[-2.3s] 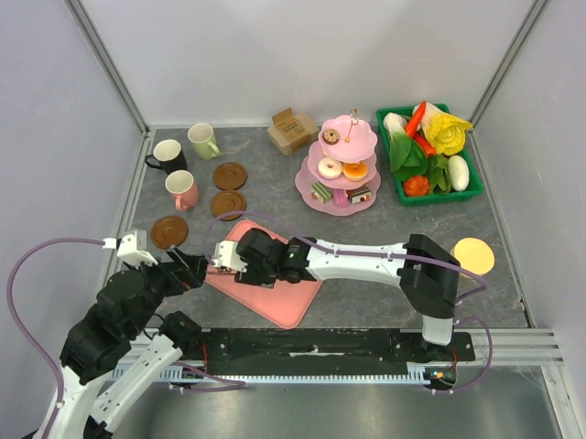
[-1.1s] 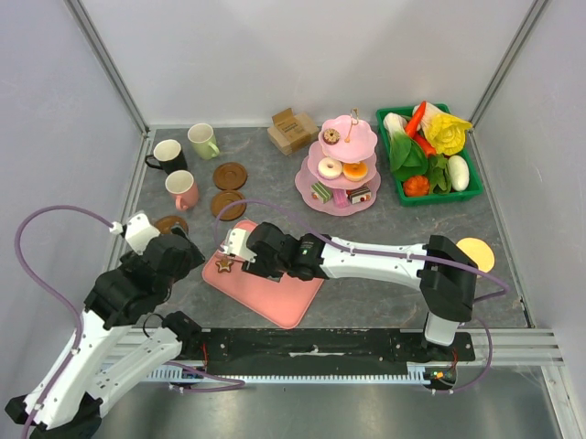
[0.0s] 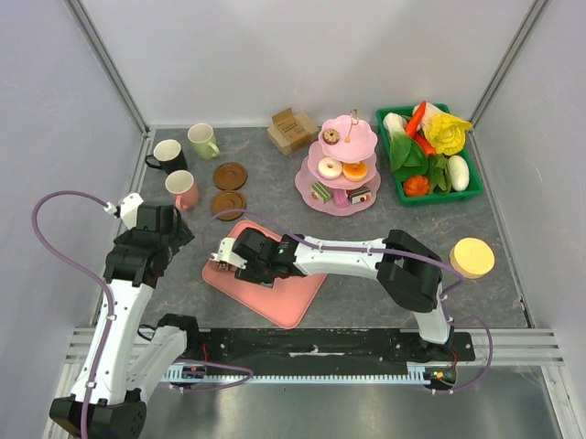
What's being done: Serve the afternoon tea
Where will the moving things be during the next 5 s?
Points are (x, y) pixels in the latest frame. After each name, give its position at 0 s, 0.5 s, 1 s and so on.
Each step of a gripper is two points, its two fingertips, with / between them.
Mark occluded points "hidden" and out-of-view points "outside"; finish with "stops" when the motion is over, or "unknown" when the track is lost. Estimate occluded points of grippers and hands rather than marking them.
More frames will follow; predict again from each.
metal tongs: (257, 268) (266, 270) (268, 267) (271, 265) (273, 265) (286, 265) (290, 265) (293, 267) (296, 270) (297, 270) (292, 265)
star cookie: (223, 265) (225, 263) (221, 268) (215, 273) (215, 273) (215, 273) (215, 273) (218, 273) (221, 272) (228, 268) (239, 257)
robot's left gripper: (152, 255)/(180, 233) (153, 253)/(182, 232) (154, 253)/(182, 232) (154, 253)/(182, 232) (180, 255)/(206, 237) (207, 272)/(227, 252) (219, 268)/(240, 250) (216, 266)/(237, 248) (205, 271)/(228, 252) (229, 268)/(250, 251) (232, 261)/(255, 244)
robot's right gripper: (263, 277)/(267, 259) (266, 275)/(270, 261) (267, 272)/(270, 260) (263, 267)/(268, 256) (267, 273)/(277, 260) (285, 274)/(298, 263) (290, 274)/(305, 262) (295, 274)/(310, 262) (297, 279)/(312, 266) (299, 282)/(315, 268) (296, 278)/(311, 263)

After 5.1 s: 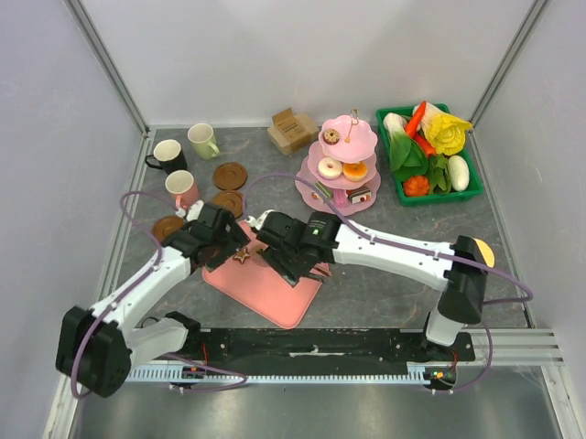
metal tongs: (291, 264) (274, 266) (269, 264) (265, 262) (260, 260) (265, 260) (270, 260) (281, 264) (280, 267) (279, 265) (283, 261)
robot's left gripper: (223, 259)/(245, 241) (196, 258)/(218, 237) (183, 271)/(206, 249) (186, 274)/(208, 250) (189, 272)/(210, 249) (186, 274)/(208, 250) (192, 270)/(213, 246) stops
robot's right gripper: (291, 278)/(306, 262) (278, 279)/(289, 260) (260, 274)/(269, 253) (264, 272)/(273, 252) (267, 269)/(274, 253) (273, 273)/(281, 256) (276, 268)/(286, 250) (289, 277)/(300, 259) (291, 278)/(302, 261) (292, 272)/(301, 258) (291, 268)/(300, 256)

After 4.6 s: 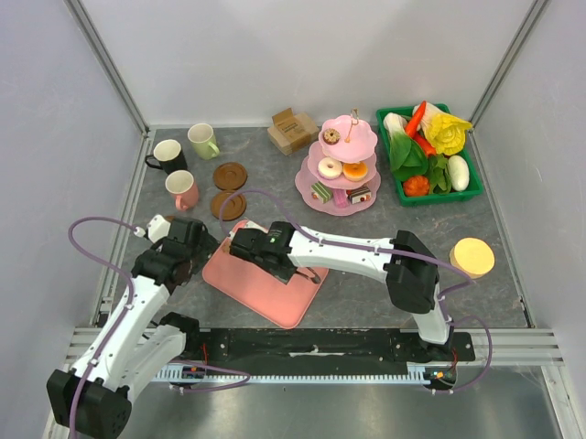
metal tongs: (279, 264) (283, 261) (290, 256) (306, 238) (341, 191) (357, 181) (356, 185) (360, 182) (317, 225) (277, 257) (265, 256)
robot's left gripper: (191, 269)/(212, 244) (191, 268)/(211, 243) (190, 267)/(210, 243) (189, 269)/(210, 244) (190, 268)/(210, 243) (191, 268)/(211, 243) (191, 268)/(211, 243) (191, 268)/(212, 243) (186, 267)/(209, 243) (180, 270)/(204, 248) (179, 270)/(204, 247)
robot's right gripper: (292, 271)/(300, 258) (291, 267)/(299, 255) (292, 260)/(301, 250) (298, 240)/(309, 231) (340, 180)/(354, 175) (354, 181)/(367, 177) (350, 187)/(368, 182) (357, 182)/(378, 176) (289, 241)/(301, 226) (281, 271)/(290, 252) (276, 268)/(284, 248)

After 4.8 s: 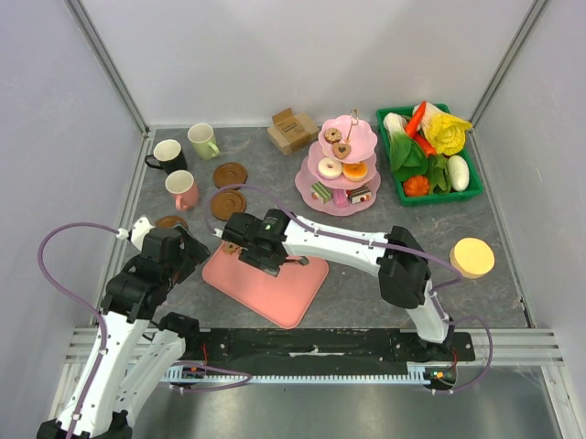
metal tongs: (266, 255) (262, 257) (263, 257) (265, 258) (261, 257) (256, 256) (256, 256) (262, 256) (272, 256) (294, 259) (318, 266)
round tan cookie: (232, 247) (230, 247) (230, 247) (229, 250) hidden hidden hidden hidden (220, 271) stops
robot's left gripper: (179, 270)/(204, 248) (179, 270)/(203, 247) (178, 269)/(203, 247) (178, 269)/(202, 247) (179, 269)/(203, 247) (182, 269)/(206, 247) (181, 270)/(206, 249) (181, 271)/(206, 249) (181, 269)/(206, 247) (221, 259)/(243, 245) (276, 245)/(288, 257)
robot's right gripper: (278, 266)/(286, 247) (274, 267)/(282, 249) (275, 267)/(283, 251) (276, 261)/(282, 249) (278, 257)/(285, 245) (260, 264)/(269, 248) (265, 263)/(270, 246) (266, 259)/(269, 248) (273, 259)/(277, 249) (285, 270)/(293, 258) (311, 279)/(323, 276)

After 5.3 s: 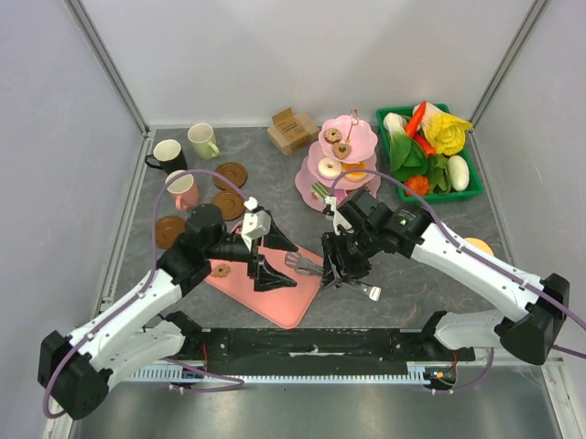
metal tongs: (331, 275) (340, 285) (338, 284) (337, 267) (328, 255) (317, 243) (312, 239) (310, 237) (308, 234) (257, 252) (224, 258)
robot's left gripper: (298, 251)/(296, 283) (321, 268)/(316, 298) (324, 275)/(322, 290) (321, 275)/(321, 282) (314, 248)/(317, 253) (312, 240)/(316, 245) (313, 238)/(317, 243) (312, 236)/(317, 243) (276, 234)/(295, 244) (199, 264)/(225, 255) (171, 270)/(192, 252)
robot's right gripper: (322, 287)/(334, 286) (329, 298)/(342, 296) (326, 295)/(339, 294) (326, 253)/(358, 249) (367, 190)/(397, 190) (323, 193)/(354, 188) (312, 207)/(339, 198) (311, 206)/(327, 201) (312, 200)/(328, 194) (242, 224)/(255, 213) (205, 244)/(214, 228)

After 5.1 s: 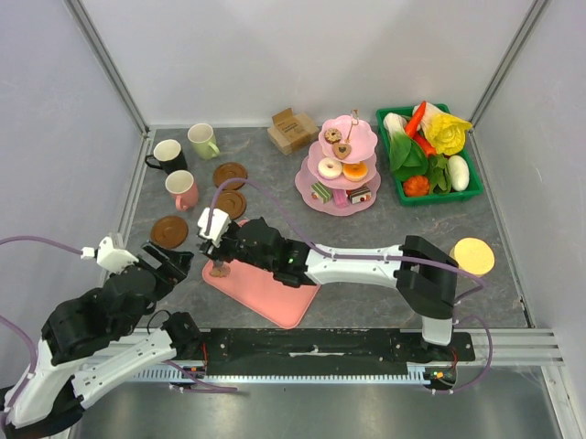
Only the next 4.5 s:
metal tongs: (220, 258) (217, 258) (216, 256) (215, 255) (233, 256) (279, 220) (353, 158) (366, 136) (358, 131) (364, 130)
round tan cookie: (220, 271) (220, 271) (219, 269) (218, 266) (235, 266) (281, 230) (351, 165) (364, 146) stops
robot's left gripper: (169, 270)/(190, 253) (166, 272)/(187, 254) (165, 271)/(187, 253) (163, 272)/(184, 253) (165, 273)/(187, 255) (178, 269)/(201, 253) (195, 263)/(220, 250) (203, 259)/(228, 246) stops
robot's right gripper: (198, 244)/(206, 227) (191, 253)/(193, 236) (192, 251)/(193, 236) (189, 249)/(191, 237) (206, 244)/(209, 233) (262, 192)/(271, 185) (372, 113)/(385, 114) (376, 93)/(389, 93) (369, 85)/(390, 87) (382, 80)/(404, 82)

